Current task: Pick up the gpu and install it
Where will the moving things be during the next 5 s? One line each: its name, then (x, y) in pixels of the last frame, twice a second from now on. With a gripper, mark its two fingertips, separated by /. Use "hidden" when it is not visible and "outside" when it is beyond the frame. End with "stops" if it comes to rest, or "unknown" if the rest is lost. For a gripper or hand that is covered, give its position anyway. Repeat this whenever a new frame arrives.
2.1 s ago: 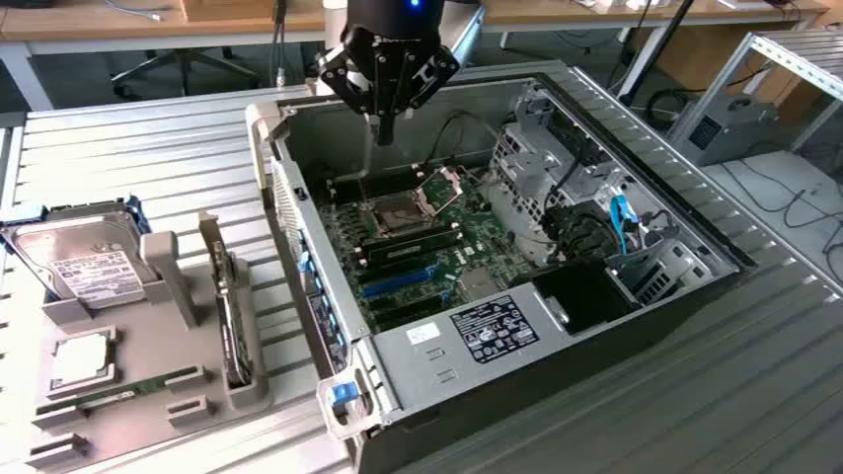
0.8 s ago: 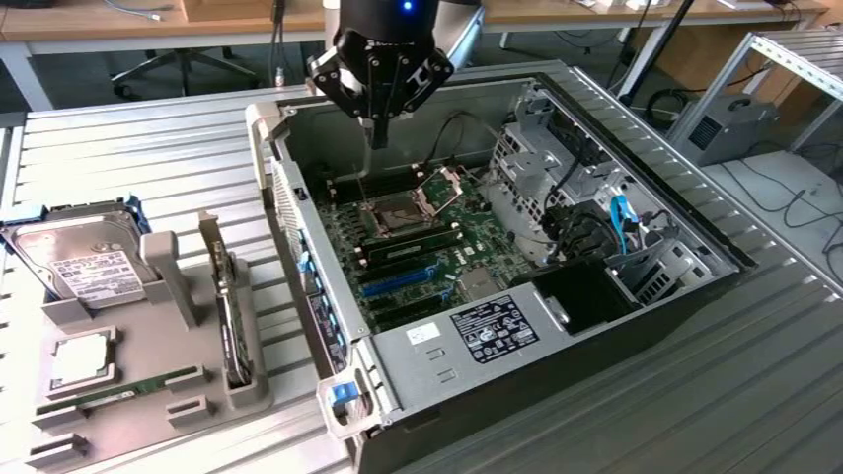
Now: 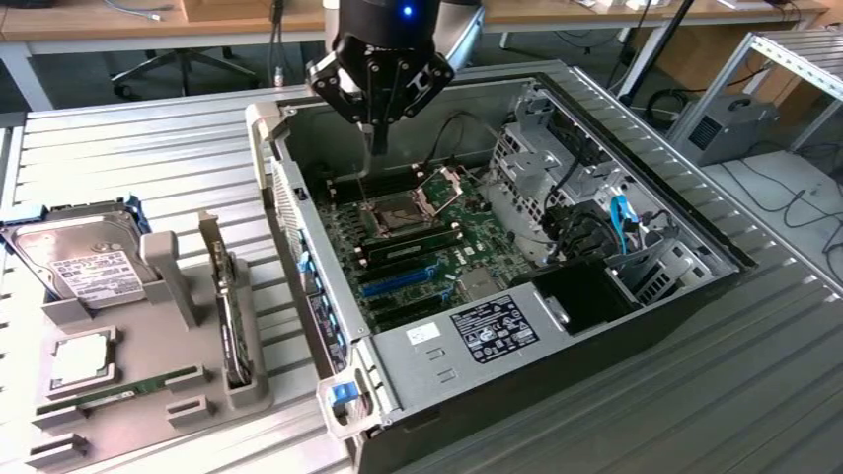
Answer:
gripper: (377, 147)/(377, 147) (376, 151)/(375, 151) (374, 153)/(373, 153) (372, 154)/(371, 154) (369, 155)/(369, 155) (368, 156)/(367, 156) (366, 157)/(366, 157) stops

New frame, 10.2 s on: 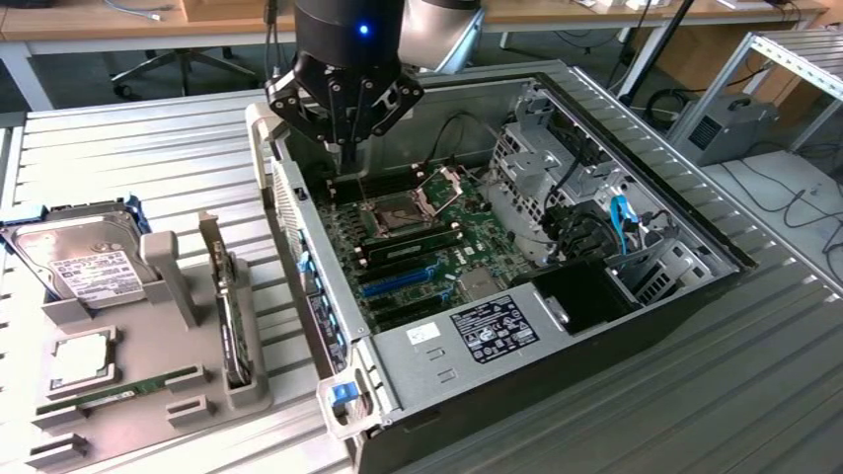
gripper: (347, 166)/(347, 166) (346, 167)/(346, 167) (345, 168)/(344, 168) (343, 168)/(343, 169) (341, 169)/(341, 169) (340, 170)/(339, 170) (337, 171)/(337, 171) (336, 172)/(335, 172) stops

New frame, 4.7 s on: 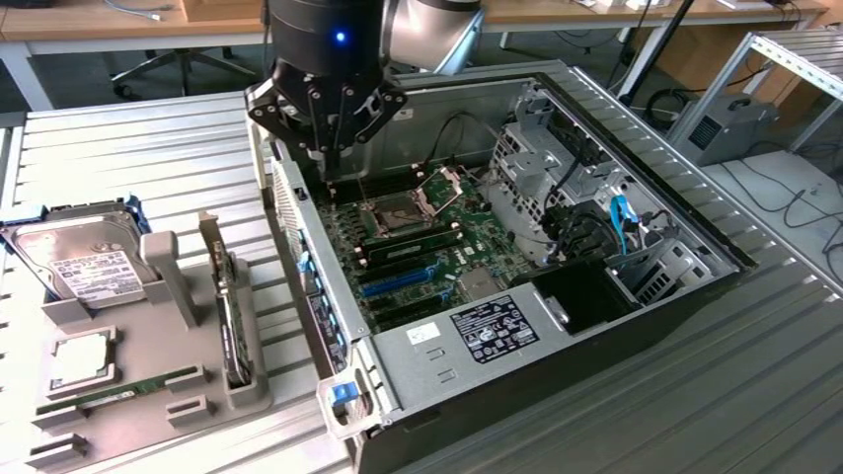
gripper: (332, 174)/(332, 174) (330, 175)/(330, 175) (329, 175)/(328, 175) (327, 176)/(326, 176) (324, 177)/(324, 177) (321, 178)/(321, 178) (318, 179)/(318, 179) (316, 180)/(315, 180) (313, 181)/(313, 181) stops

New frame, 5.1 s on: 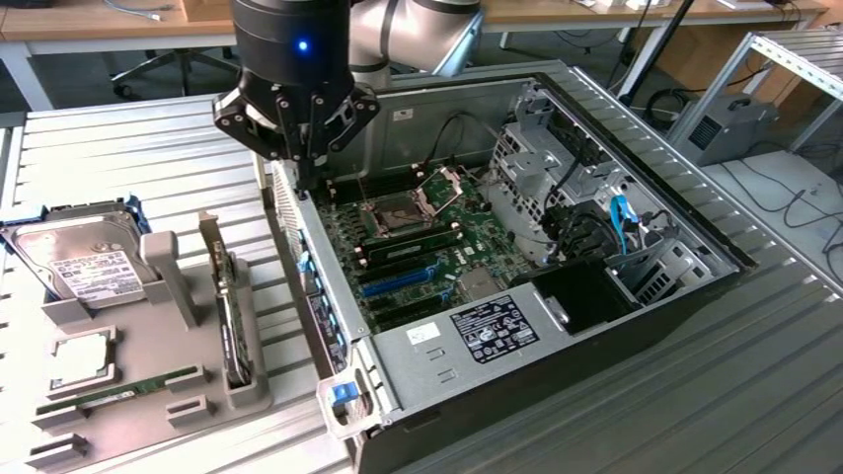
gripper: (308, 183)/(307, 183) (305, 184)/(304, 184) (303, 184)/(302, 185) (301, 185)/(300, 185) (299, 186)/(298, 186) (297, 187)/(297, 187) stops

